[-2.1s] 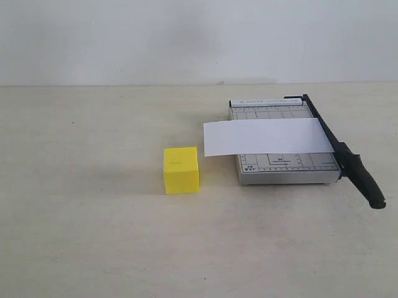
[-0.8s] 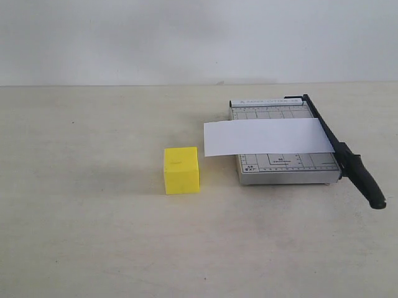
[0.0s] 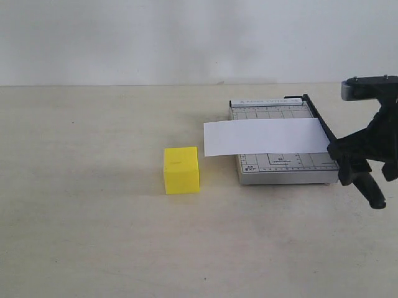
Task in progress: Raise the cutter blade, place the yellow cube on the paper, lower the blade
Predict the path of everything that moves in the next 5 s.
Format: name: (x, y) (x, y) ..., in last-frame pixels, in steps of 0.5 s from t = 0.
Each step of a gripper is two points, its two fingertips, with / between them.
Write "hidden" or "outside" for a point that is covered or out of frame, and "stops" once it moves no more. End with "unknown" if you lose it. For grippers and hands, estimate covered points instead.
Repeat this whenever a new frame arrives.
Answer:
black cutter blade arm with handle: (348, 158) (348, 158) (351, 145) (354, 124) stops
robot's left gripper: outside outside outside outside outside outside outside outside outside outside (142, 97)/(145, 97)
robot's right gripper: (355, 166)/outside (348, 181)/(389, 180) (365, 177)/(380, 177) (376, 128)/(392, 127) (380, 75)/outside outside outside outside outside outside outside

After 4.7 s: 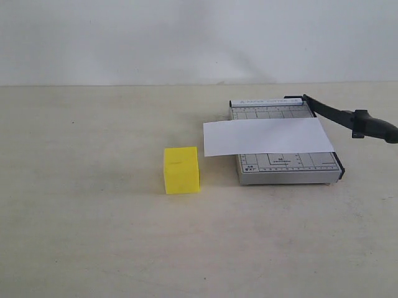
white paper strip: (266, 137) (266, 137) (266, 137) (266, 137) (266, 137) (266, 137) (278, 137) (289, 137) stops
robot's left gripper: outside (178, 100)/(181, 101) (230, 101)/(232, 102) (256, 116)/(259, 117) (257, 127)/(259, 127) (255, 136)/(257, 137) (260, 133)/(262, 134) (285, 136)/(287, 137) (266, 109)/(281, 112) (157, 93)/(188, 97) (144, 120)/(194, 117)

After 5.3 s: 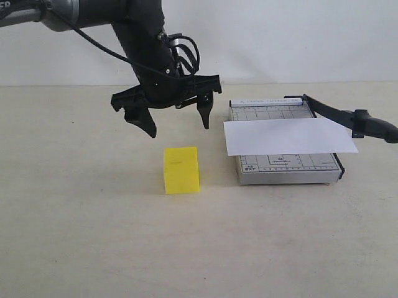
yellow cube: (181, 170) (181, 170) (181, 170) (181, 170) (183, 161) (209, 135) (253, 117) (258, 119) (259, 127) (260, 126) (262, 125)
robot's left gripper: (158, 134)/(206, 126) (155, 139)/(203, 133) (153, 155)/(205, 151) (152, 156)/(202, 154) (163, 169)/(197, 168) (194, 120)/(228, 116) (243, 111)/(278, 112) (240, 103)/(274, 107) (247, 119)/(281, 122) (248, 118)/(281, 122) (250, 114)/(283, 118)

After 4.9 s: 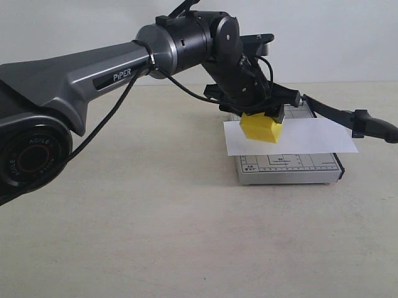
robot's left gripper: (249, 115)/(282, 119) (251, 112)/(285, 116) (251, 108)/(289, 112) (254, 25)/(259, 26) outside outside (17, 73)/(20, 73) outside (17, 232)/(19, 233) stops
robot's right gripper: outside outside outside outside outside outside outside outside outside outside (390, 87)/outside

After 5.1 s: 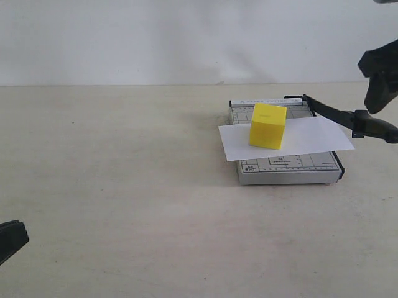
black cutter blade arm with handle: (354, 121) (354, 121) (353, 130) (351, 139) (349, 148) (348, 158) stops
white paper strip: (284, 138) (284, 138) (283, 138) (282, 138) (281, 138) (275, 138) stops
robot's left gripper: (17, 234)/(19, 235) (17, 234)/(19, 235) (17, 234)/(19, 235) (17, 234)/(19, 235) (17, 234)/(19, 235) (17, 234)/(19, 235) (17, 234)/(19, 235) (17, 234)/(19, 235) (17, 234)/(19, 235) (17, 234)/(19, 235) outside
robot's right gripper: (389, 94)/outside (378, 112)/outside (371, 122)/outside (379, 125)/(395, 124) (369, 167)/(384, 167) (365, 183)/(379, 184) (363, 186)/(378, 187) (353, 200)/(394, 202) outside outside outside

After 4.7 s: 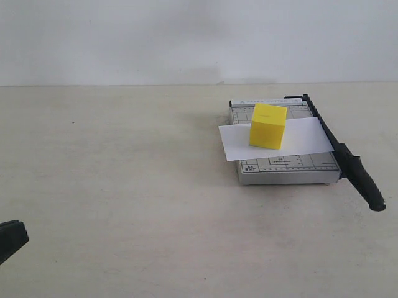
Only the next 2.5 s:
robot's left gripper: (16, 233)/(18, 234) outside outside stops

